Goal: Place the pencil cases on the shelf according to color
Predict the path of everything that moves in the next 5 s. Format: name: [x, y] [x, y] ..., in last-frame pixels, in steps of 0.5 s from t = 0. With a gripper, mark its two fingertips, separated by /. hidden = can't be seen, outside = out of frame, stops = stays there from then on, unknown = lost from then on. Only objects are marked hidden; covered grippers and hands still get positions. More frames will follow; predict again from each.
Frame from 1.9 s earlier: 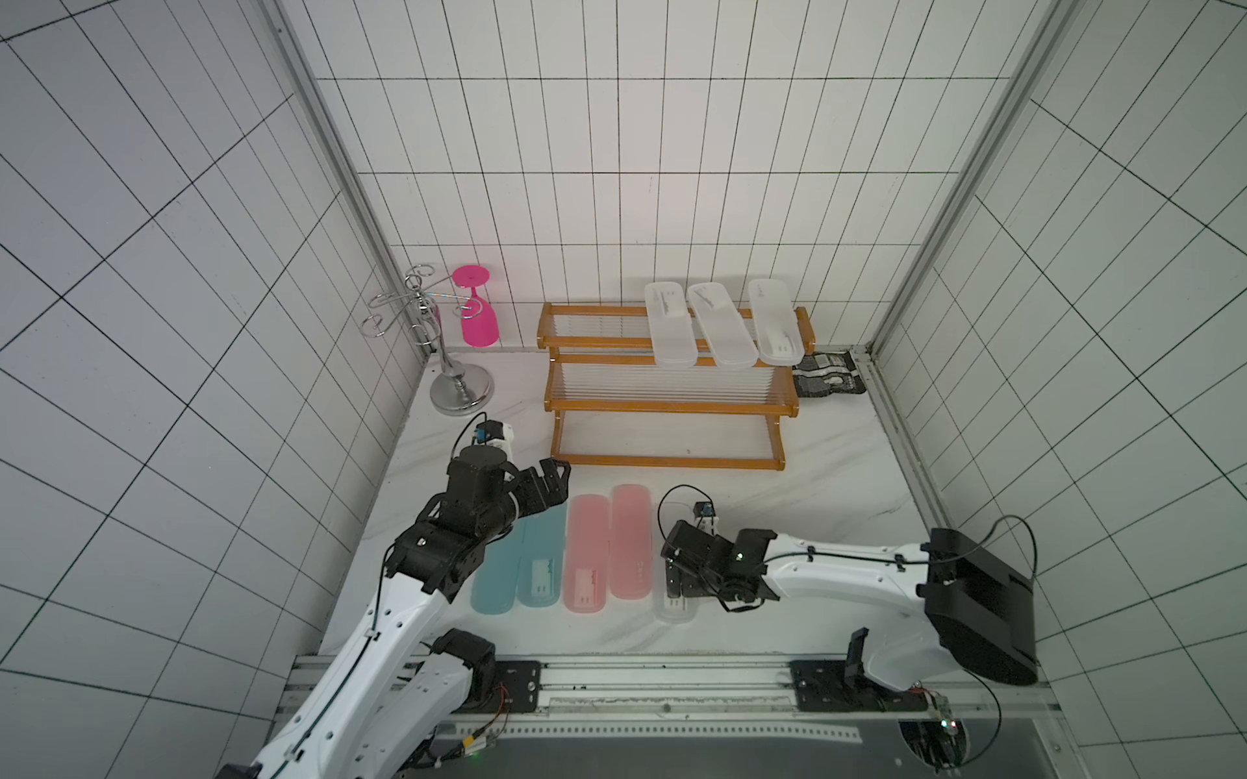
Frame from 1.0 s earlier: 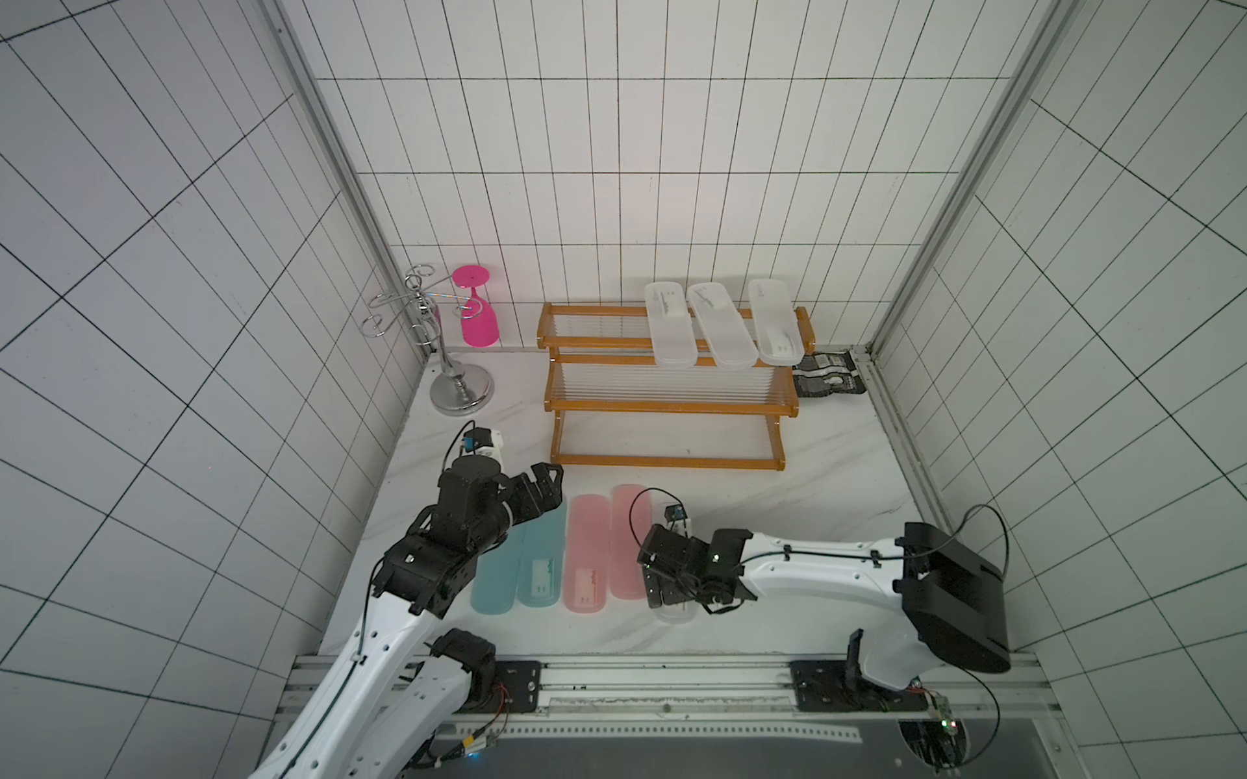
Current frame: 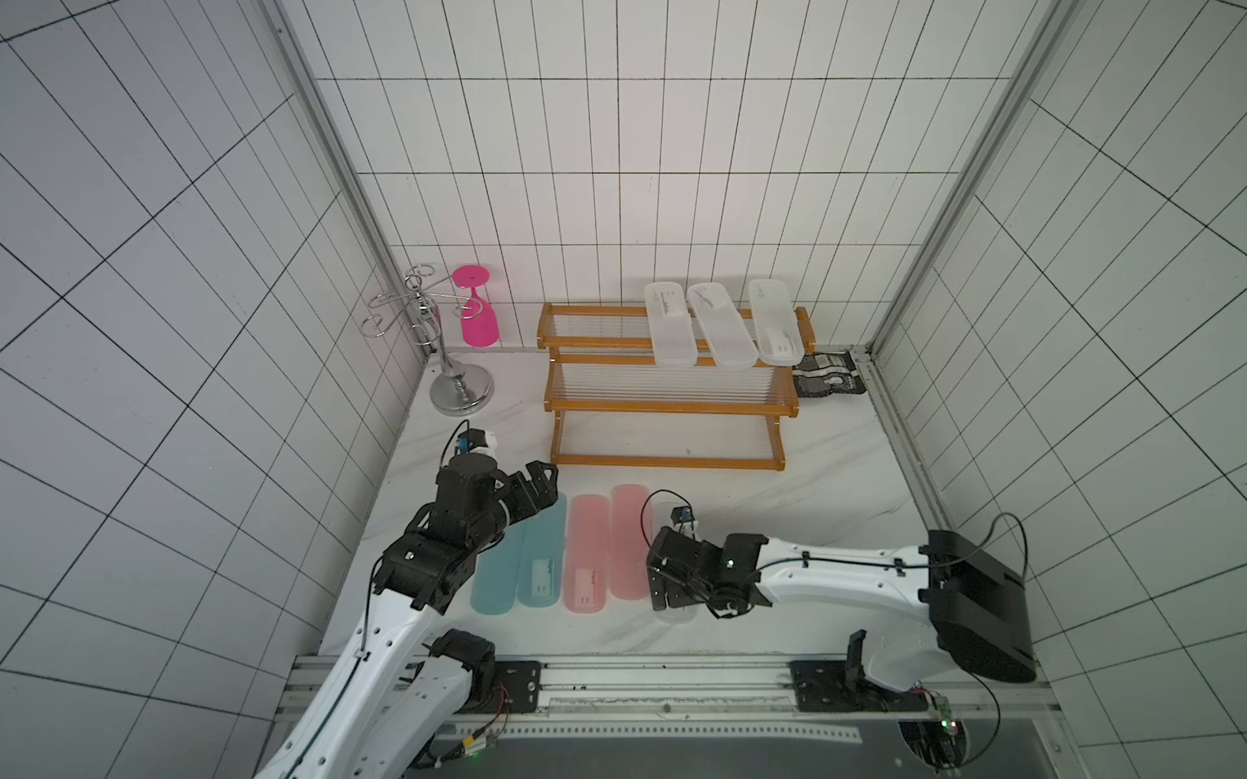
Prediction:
clear pencil case: [674, 561] [690, 557] [694, 557] [690, 557] [686, 557] [686, 557] [686, 556] [685, 544] [654, 462] [606, 362] [607, 326]
robot's left gripper: [512, 488]/[555, 468] [513, 491]/[556, 471] [510, 491]/[554, 471] [514, 483]/[557, 463] [511, 487]/[555, 468] [508, 490]/[552, 470] [506, 491]/[551, 471] [493, 467]/[540, 447] [466, 424]/[514, 400] [478, 424]/[524, 403] [488, 436]/[532, 416]
robot's right gripper: [653, 587]/[703, 578] [687, 588]/[737, 585] [687, 596]/[737, 586] [675, 593]/[724, 582] [672, 594]/[721, 583] [673, 591]/[721, 582] [678, 592]/[720, 586] [693, 589]/[734, 580] [642, 504]/[688, 495] [596, 406]/[640, 398] [594, 361]/[635, 359]

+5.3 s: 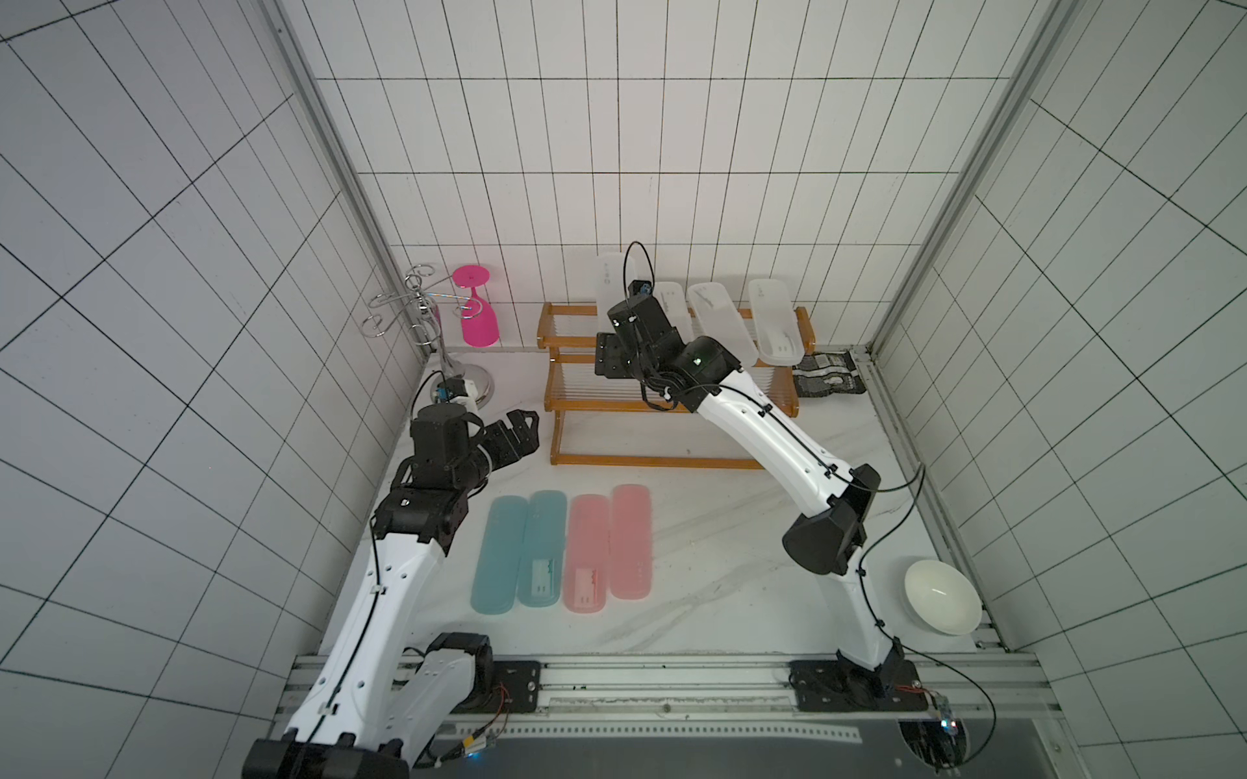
plain pink pencil case: [631, 541] [631, 541] [631, 541] [631, 541] [631, 541] [631, 541] [631, 541] [640, 542] [652, 543] [663, 543] [672, 544]
robot's left gripper: [493, 434]/[536, 416] [498, 433]/[540, 415] [501, 435]/[542, 417] [506, 448]/[547, 429] [535, 502]/[576, 482] [522, 512]/[564, 486] [508, 513]/[547, 483] [508, 519]/[548, 491] stops
robot's right gripper: [602, 344]/[643, 345] [593, 331]/[638, 336] [580, 320]/[626, 329] [674, 333]/[727, 342] [690, 507]/[743, 503] [652, 553]/[702, 545] [606, 561]/[654, 551] [625, 560]/[672, 555] [657, 561]/[706, 557] [635, 575]/[684, 568] [674, 583]/[724, 581]

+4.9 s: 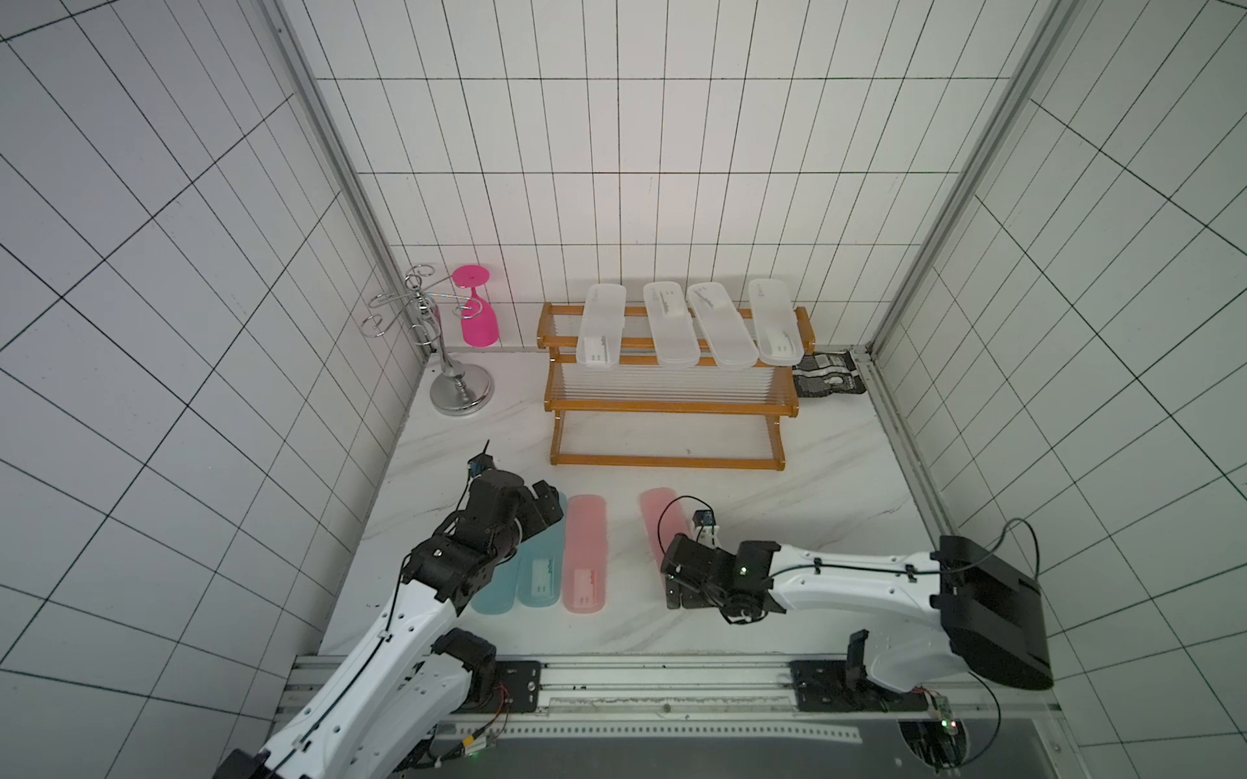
plain pink pencil case: [672, 543] [671, 544] [669, 545] [668, 545] [676, 540] [728, 511] [733, 457] [729, 421] [722, 401] [717, 391] [715, 389]
robot's left gripper: [513, 517]/[555, 492] [511, 515]/[554, 491] [510, 506]/[553, 482] [509, 507]/[552, 483] [505, 509]/[549, 485] [511, 503]/[554, 480] [531, 482]/[573, 460] [539, 477]/[581, 456] [545, 479]/[587, 461] [546, 489]/[589, 472] [549, 495]/[592, 480]
robot's right gripper: [670, 585]/[720, 582] [672, 583]/[721, 576] [662, 592]/[710, 581] [659, 594]/[708, 582] [669, 589]/[706, 581] [715, 560]/[756, 558] [723, 490]/[763, 491] [718, 454]/[757, 456] [714, 438]/[753, 440] [707, 428]/[744, 429] [702, 418]/[748, 421]

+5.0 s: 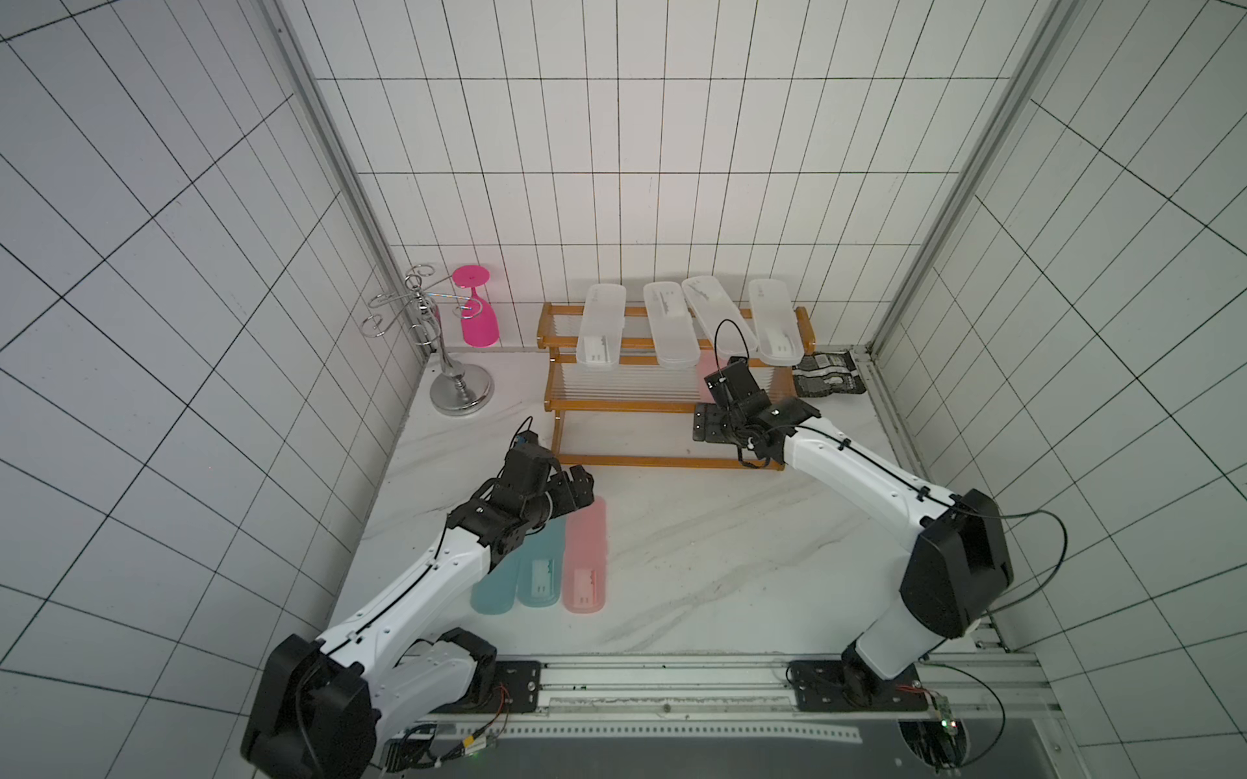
pink pencil case with label: [586, 553] [586, 553] [588, 553] [603, 549] [627, 541] [627, 541] [624, 541] [623, 541] [623, 541] [645, 518] [657, 484]
robot's left gripper: [549, 495]/[592, 480] [544, 521]/[587, 503] [553, 567]/[599, 550] [583, 571]/[631, 561] [613, 534]/[661, 522] [518, 527]/[562, 500] [504, 526]/[547, 498] stops
robot's right gripper: [702, 418]/[748, 421] [722, 425]/[774, 433] [732, 496]/[786, 500] [745, 531]/[799, 533] [729, 546]/[782, 544] [658, 579]/[705, 565] [612, 583]/[659, 566] [619, 588]/[667, 572] [622, 590]/[669, 573] [635, 580]/[672, 568] [665, 533]/[705, 528]

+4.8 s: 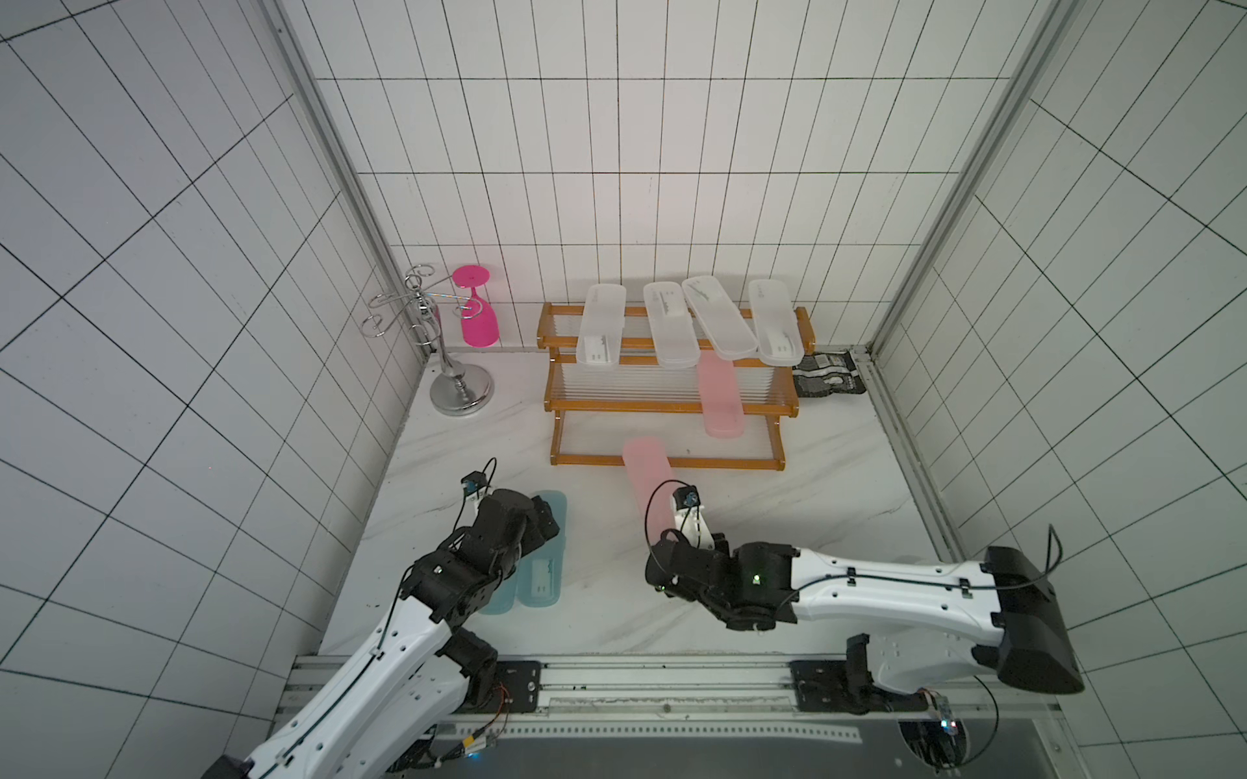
pink pencil case with label: [661, 501] [653, 460] [649, 421] [642, 408] [636, 395] stops
blue pencil case with label: [542, 549] [542, 549] [542, 549] [542, 549] [542, 549] [542, 549] [542, 549] [559, 549] [573, 549] [577, 549] [604, 542]
robot's left gripper: [504, 534]/[548, 507] [510, 533]/[553, 507] [512, 533]/[555, 508] [517, 533]/[561, 510] [518, 535]/[562, 514] [522, 539]/[566, 519] [521, 551]/[566, 530] [532, 554]/[578, 536] [571, 535]/[618, 521] [533, 557]/[581, 542] [593, 574]/[643, 572]
robot's right gripper: [655, 549]/[695, 542] [648, 504]/[688, 499] [642, 466]/[681, 462] [630, 436]/[667, 435] [623, 422]/[660, 423] [619, 416]/[668, 421] [645, 456]/[697, 457] [666, 499]/[720, 492] [700, 514]/[755, 509] [695, 533]/[749, 524] [729, 535]/[785, 532]

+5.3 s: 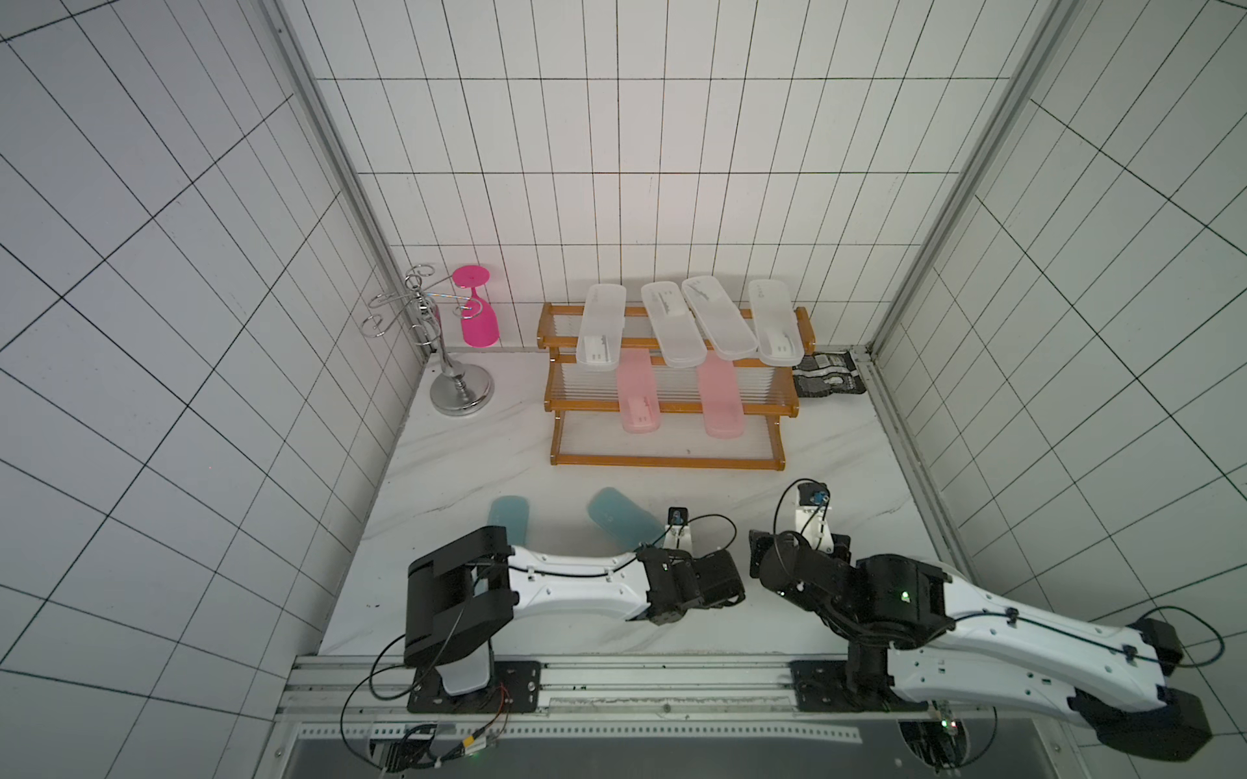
blue pencil case with label: [639, 532] [639, 532] [639, 532] [639, 532] [639, 532] [637, 532] [657, 519] [703, 502] [724, 483] [723, 470] [717, 464]
robot's left gripper: [657, 572]/[709, 575] [535, 539]/[583, 519] [487, 535]/[532, 507] [494, 538]/[539, 511] [496, 537]/[540, 510] [498, 535]/[542, 508] [494, 529]/[538, 501] [487, 528]/[530, 498] [483, 536]/[525, 504] stops
robot's right gripper: [751, 534]/[808, 535] [701, 552]/[753, 540] [672, 548]/[715, 529] [652, 565]/[691, 539] [649, 565]/[688, 538] [646, 566]/[684, 541] [657, 558]/[691, 539] [706, 534]/[745, 524] [724, 514]/[763, 510] [714, 494]/[751, 493] [707, 488]/[742, 487]

